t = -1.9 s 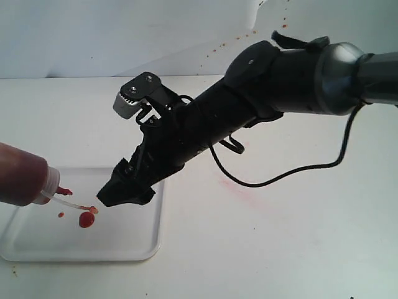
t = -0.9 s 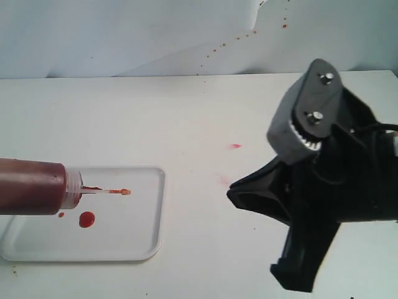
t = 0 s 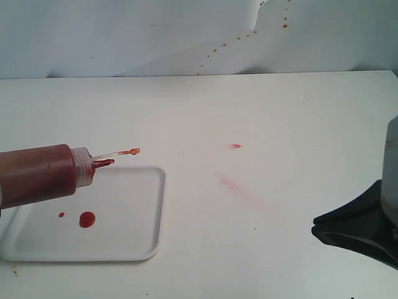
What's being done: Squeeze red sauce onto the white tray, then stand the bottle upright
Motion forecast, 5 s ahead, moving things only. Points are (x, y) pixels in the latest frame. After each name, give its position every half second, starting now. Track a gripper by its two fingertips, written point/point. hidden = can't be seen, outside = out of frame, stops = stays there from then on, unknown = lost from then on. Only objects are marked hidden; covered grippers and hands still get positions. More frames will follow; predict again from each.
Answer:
red sauce squeeze bottle: (36, 174) (30, 166) (12, 93) hidden hidden (39, 78) (121, 89) (185, 89) (185, 89) (195, 101) (204, 110)
robot's left gripper: outside outside outside outside outside (16, 67)/(62, 106) (137, 124)/(170, 149) (172, 110)/(204, 140) (173, 111)/(204, 141) (181, 118)/(210, 153) (192, 131)/(219, 172)
robot's right gripper: (318, 230)/(318, 230) (326, 244)/(326, 244) (315, 225)/(315, 225) (293, 186)/(293, 186) (292, 148)/(292, 148) (271, 115)/(271, 115) (269, 104)/(269, 104) (237, 107)/(310, 69) (206, 128)/(275, 103) (175, 113)/(244, 92) (151, 126)/(219, 93)

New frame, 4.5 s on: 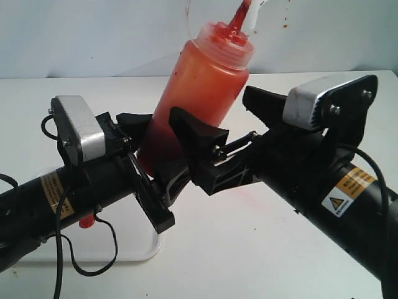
red sauce squeeze bottle: (195, 101) (204, 110) (213, 120) (210, 129) (208, 134) (210, 134) (215, 136) (221, 138) (227, 137) (233, 136) (253, 128)
robot's left gripper: (181, 118)/(210, 153) (192, 131)/(219, 172) (197, 135)/(222, 180) (197, 138)/(221, 183) (191, 141)/(216, 184) (190, 145)/(215, 184) (204, 138)/(227, 177) (202, 146)/(224, 183) (202, 146)/(224, 184) (192, 136)/(225, 189) (189, 134)/(224, 185)
robot's right gripper: (175, 113)/(244, 92) (151, 126)/(219, 93) (161, 121)/(210, 96) (162, 126)/(211, 97) (170, 136)/(217, 107) (169, 142)/(214, 113) (185, 137)/(230, 113) (188, 146)/(231, 122) (188, 146)/(231, 122) (201, 137)/(244, 119) (225, 126)/(270, 115)

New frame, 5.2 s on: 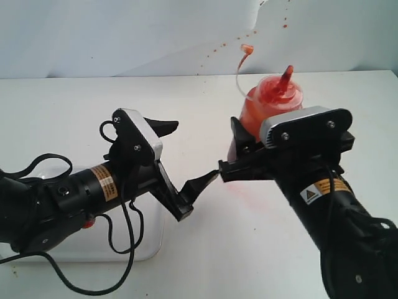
red sauce squeeze bottle: (265, 123) (284, 95) (256, 100) (228, 105) (211, 109) (211, 110) (211, 110) (211, 110) (209, 110) (197, 111) (193, 114)
robot's left gripper: (179, 128)/(217, 173) (137, 110)/(184, 142) (121, 107)/(170, 138) stops
robot's right gripper: (238, 119)/(283, 108) (254, 89)/(293, 82) (195, 93)/(224, 85) (194, 102)/(223, 94) (194, 102)/(222, 94) (187, 103)/(229, 90) (186, 107)/(229, 94) (187, 111)/(229, 98) (185, 111)/(227, 95) (165, 115)/(208, 97) (166, 115)/(210, 97)

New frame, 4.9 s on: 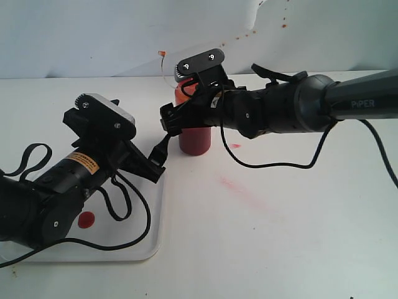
red sauce squeeze bottle: (193, 114) (193, 114) (193, 115) (197, 113) (206, 110) stops
robot's left gripper: (121, 107)/(170, 138) (121, 107)/(170, 138) (121, 107)/(170, 138) (121, 107)/(170, 138) (121, 107)/(170, 138) (121, 107)/(170, 138) (121, 107)/(170, 138) (120, 107)/(169, 138) (133, 118)/(139, 121) (94, 59)/(94, 59) (23, 48)/(23, 48)
robot's right gripper: (164, 115)/(208, 97) (174, 115)/(217, 97) (179, 128)/(219, 109) (181, 131)/(221, 115) (189, 130)/(229, 115) (183, 119)/(225, 103) (185, 106)/(232, 89) (198, 105)/(248, 85) (250, 118)/(311, 90) (287, 75)/(364, 48) (289, 71)/(367, 44)

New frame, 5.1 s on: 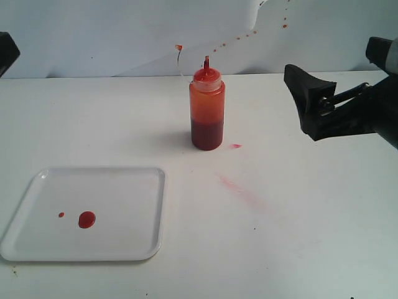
robot's left gripper: (11, 42)/(11, 42) outside outside outside outside outside outside outside stops

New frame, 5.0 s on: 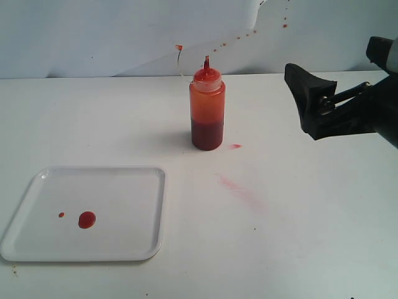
robot's right gripper: (290, 70)/(367, 44) (290, 70)/(367, 44) (290, 70)/(367, 44) (313, 48)/(396, 25) outside outside outside outside outside outside outside

